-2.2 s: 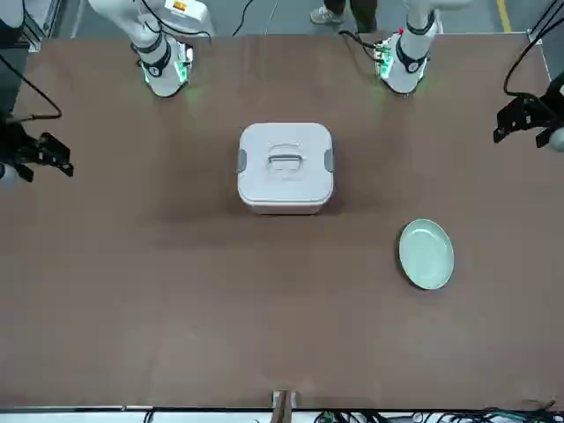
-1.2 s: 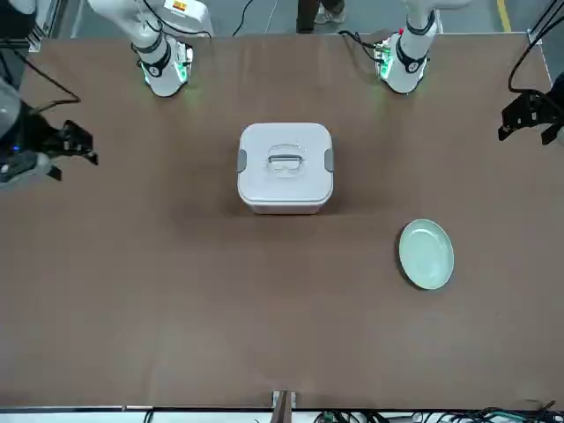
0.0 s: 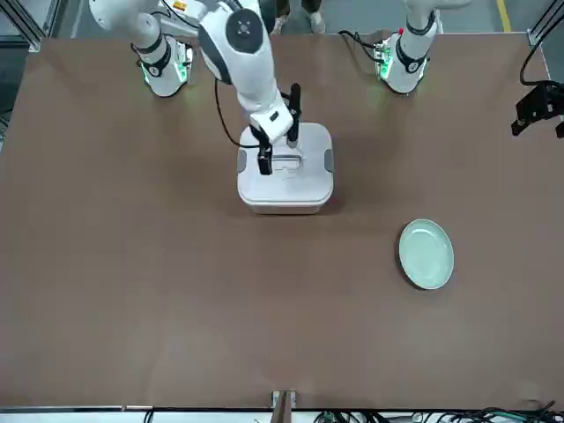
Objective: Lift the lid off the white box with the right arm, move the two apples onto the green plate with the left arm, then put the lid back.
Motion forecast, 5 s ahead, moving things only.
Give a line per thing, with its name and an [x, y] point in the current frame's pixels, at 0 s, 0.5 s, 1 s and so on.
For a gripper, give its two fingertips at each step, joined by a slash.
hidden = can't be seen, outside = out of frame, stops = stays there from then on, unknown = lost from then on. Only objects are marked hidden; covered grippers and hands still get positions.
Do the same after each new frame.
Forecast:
white lid with grey handle: [285, 163] [285, 163] [285, 163] [285, 163] [285, 163] [285, 162] [285, 161] [270, 171] [245, 186] [220, 202] [202, 209]
left gripper: [271, 167]/[265, 174] [284, 160]/[281, 170] [286, 158]/[285, 170] [285, 160]/[283, 173] [284, 159]/[282, 172] [283, 158]/[281, 168] [282, 156]/[279, 164] [267, 164]/[263, 171] [243, 180]/[238, 187] [219, 195]/[213, 202] [202, 201]/[196, 209]
right gripper: [515, 135]/[559, 137] [512, 137]/[555, 139] [507, 136]/[550, 140] [504, 134]/[548, 139] [504, 133]/[548, 137] [504, 133]/[549, 137] [504, 133]/[549, 137] [504, 133]/[549, 137] [504, 133]/[549, 137] [504, 133]/[548, 137] [479, 128]/[523, 136]

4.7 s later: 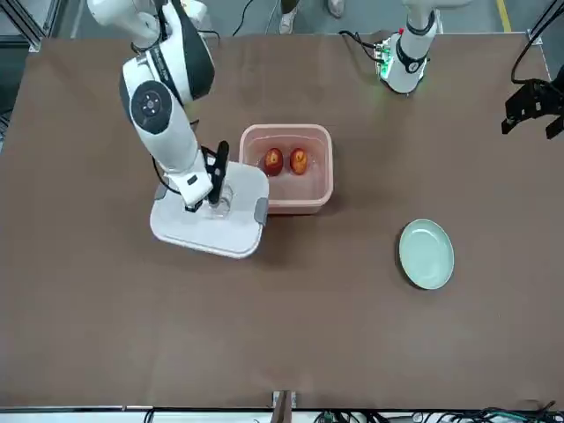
white lid with grey handle: [210, 208] [197, 210] [184, 213] [172, 218] [163, 220] [154, 223] [149, 224] [147, 224] stops
left gripper: [210, 201]/[203, 208] [198, 201]/[191, 209] [185, 204]/[179, 211] [174, 207]/[168, 215] [165, 210]/[159, 218] [156, 212]/[151, 220] [151, 213]/[147, 221] [149, 214]/[144, 222] stops
right gripper: [504, 133]/[548, 137] [463, 125]/[506, 135] [397, 120]/[438, 133] [326, 124]/[361, 135] [300, 137]/[330, 145] [274, 150]/[298, 155] [264, 156]/[285, 159] [264, 157]/[285, 159] [264, 158]/[285, 160] [264, 162]/[285, 163] [264, 164]/[284, 166]

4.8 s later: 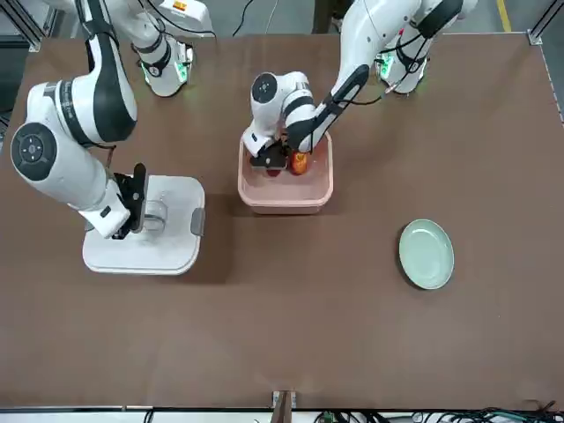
white lid with grey handle: [144, 225] [146, 215] [149, 209] [154, 204] [160, 200] [163, 198] [164, 197] [165, 197] [166, 197] [164, 197] [160, 197]
dark red apple: [274, 161] [274, 161] [275, 161] hidden hidden [412, 228] [428, 239] [430, 242] stops
left gripper: [146, 214]/[142, 222] [148, 207]/[144, 215] [150, 202]/[147, 210] [153, 198]/[150, 206] [157, 194]/[154, 202] [158, 192]/[156, 200] [159, 191]/[157, 199] [160, 191]/[158, 199] [160, 191]/[159, 199] [159, 191]/[157, 199] [154, 192]/[152, 200]
right gripper: [264, 164]/[285, 166] [265, 165]/[284, 166] [266, 163]/[285, 165] [302, 180]/[321, 183] [361, 209]/[381, 216] [403, 227]/[424, 235] [419, 237]/[439, 245] [418, 238]/[440, 247] [389, 218]/[415, 229] [331, 183]/[356, 191] [295, 164]/[319, 167]

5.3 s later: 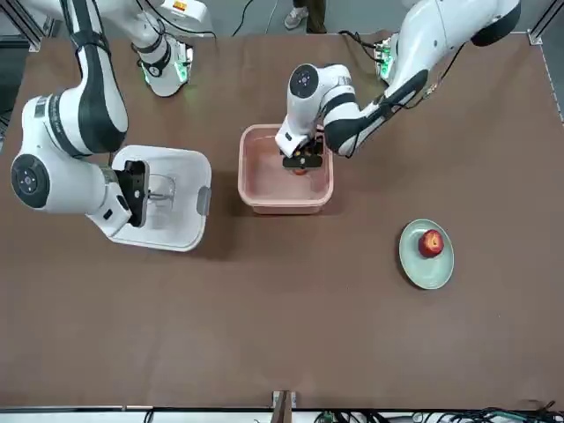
white lid with grey handle: [158, 197] [159, 197] [161, 197] [163, 196] [164, 195] [184, 189] [208, 181] [229, 173] [248, 164] [268, 156] [273, 160]
red and yellow apple: [299, 161] [299, 161] [299, 160] [300, 158] [301, 156] [345, 187] [399, 226] [413, 241] [417, 251] [421, 261] [422, 262]
left gripper: [150, 192]/[148, 200] [151, 192]/[150, 200] [154, 191]/[152, 199] [156, 191]/[155, 198] [159, 190]/[157, 198] [182, 182]/[180, 190] [211, 174]/[208, 182] [230, 168]/[226, 177] [246, 164]/[243, 172] [263, 160]/[259, 168] [268, 164]/[264, 173]
right gripper: [287, 162]/[310, 164] [288, 162]/[309, 164] [289, 161]/[310, 163] [290, 159]/[310, 161] [291, 157]/[311, 159] [335, 187]/[355, 191] [389, 224]/[409, 232] [403, 239]/[424, 247] [407, 248]/[428, 257] [412, 256]/[432, 266] [413, 256]/[436, 268]

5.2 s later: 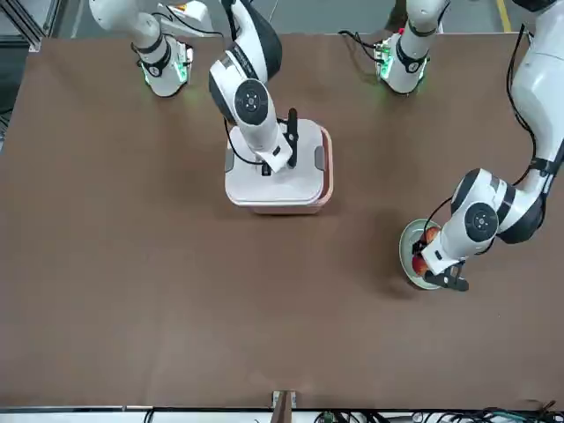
left gripper: [270, 166]/[266, 174] [279, 162]/[275, 171] [277, 165]/[274, 174] [280, 164]/[278, 172] [283, 161]/[280, 170] [283, 164]/[280, 173] [284, 166]/[280, 174] [284, 166]/[281, 175] [284, 166]/[281, 176] [283, 168]/[280, 180] [270, 182]/[265, 194]
right gripper: [414, 256]/[438, 269] [422, 249]/[450, 266] [435, 228]/[466, 247] [438, 205]/[473, 220] [454, 176]/[491, 185] [460, 159]/[498, 167] [464, 148]/[503, 157] [464, 147]/[504, 155] [463, 147]/[503, 154] [462, 146]/[503, 152] [467, 144]/[509, 148]

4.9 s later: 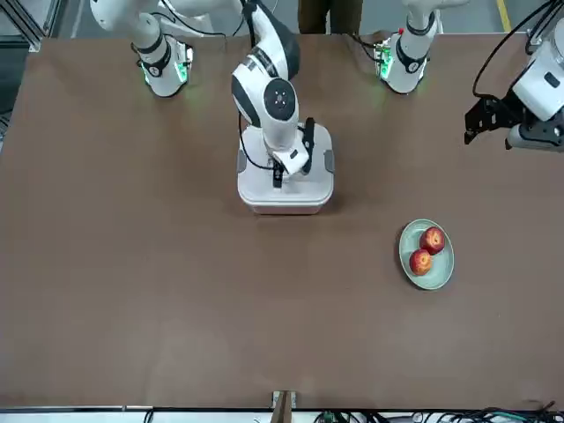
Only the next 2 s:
left gripper: [281, 174]/[277, 187] [228, 218]/[220, 224] [169, 208]/[151, 215] [109, 185]/[79, 194] [48, 161]/[7, 174]

